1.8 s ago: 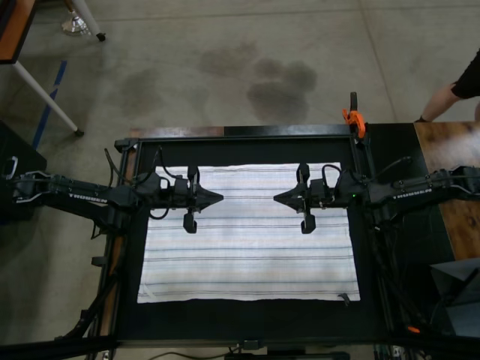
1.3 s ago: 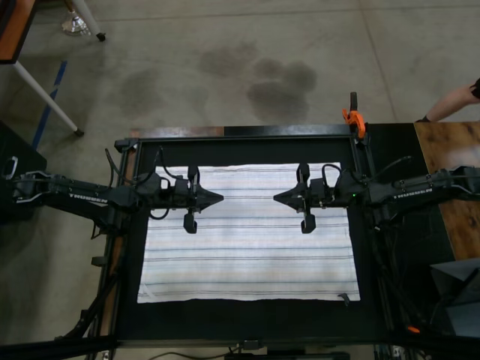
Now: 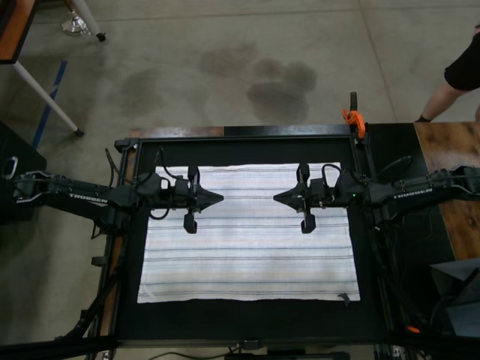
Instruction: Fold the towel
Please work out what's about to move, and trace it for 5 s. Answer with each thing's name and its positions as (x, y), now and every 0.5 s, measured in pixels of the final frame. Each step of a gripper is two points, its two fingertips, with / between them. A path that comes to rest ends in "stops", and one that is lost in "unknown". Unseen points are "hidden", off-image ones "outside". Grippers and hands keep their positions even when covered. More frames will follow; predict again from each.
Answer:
left gripper: (223, 196)/(223, 199) (223, 196)/(223, 199) (223, 196)/(223, 199) (223, 196)/(223, 199) (224, 197)/(224, 200) (188, 194)/(189, 198) (159, 188)/(166, 196) (152, 179)/(162, 186) (153, 171)/(163, 179) (156, 169)/(165, 177) (159, 171)/(163, 175)

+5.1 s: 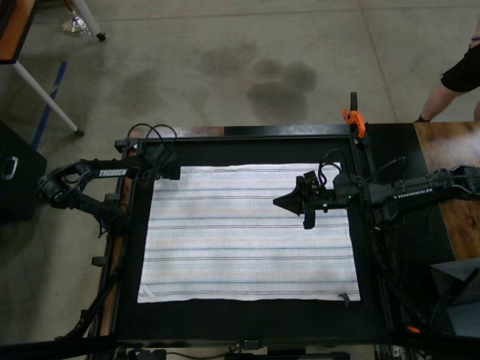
white striped towel: (248, 234) (248, 234) (248, 234) (249, 235) (255, 236) (264, 237) (273, 237) (282, 236) stops
left gripper: (160, 172)/(162, 174) (160, 172)/(162, 174) (161, 171)/(163, 173) (169, 177)/(171, 180) (188, 184)/(190, 186) (217, 188)/(218, 190) (247, 186)/(248, 188) (272, 183)/(273, 185) (273, 179)/(277, 184) (268, 173)/(277, 184) (243, 173)/(251, 184)
right gripper: (273, 200)/(273, 202) (273, 200)/(273, 202) (273, 200)/(273, 202) (273, 199)/(273, 201) (273, 202)/(273, 204) (273, 209)/(274, 211) (275, 218)/(276, 220) (277, 226)/(277, 228) stops

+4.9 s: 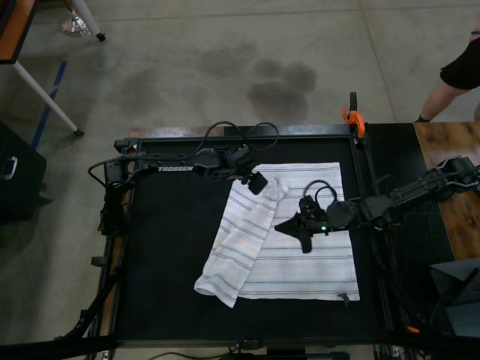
left gripper: (247, 171)/(255, 182) (227, 180)/(235, 191) (209, 188)/(218, 199) stops
right gripper: (275, 227)/(275, 229) (281, 209)/(279, 214) (288, 193)/(283, 201) (291, 185)/(284, 194) (290, 184)/(285, 191) (289, 184)/(286, 188) (287, 183)/(283, 189) (284, 181)/(277, 189) stops

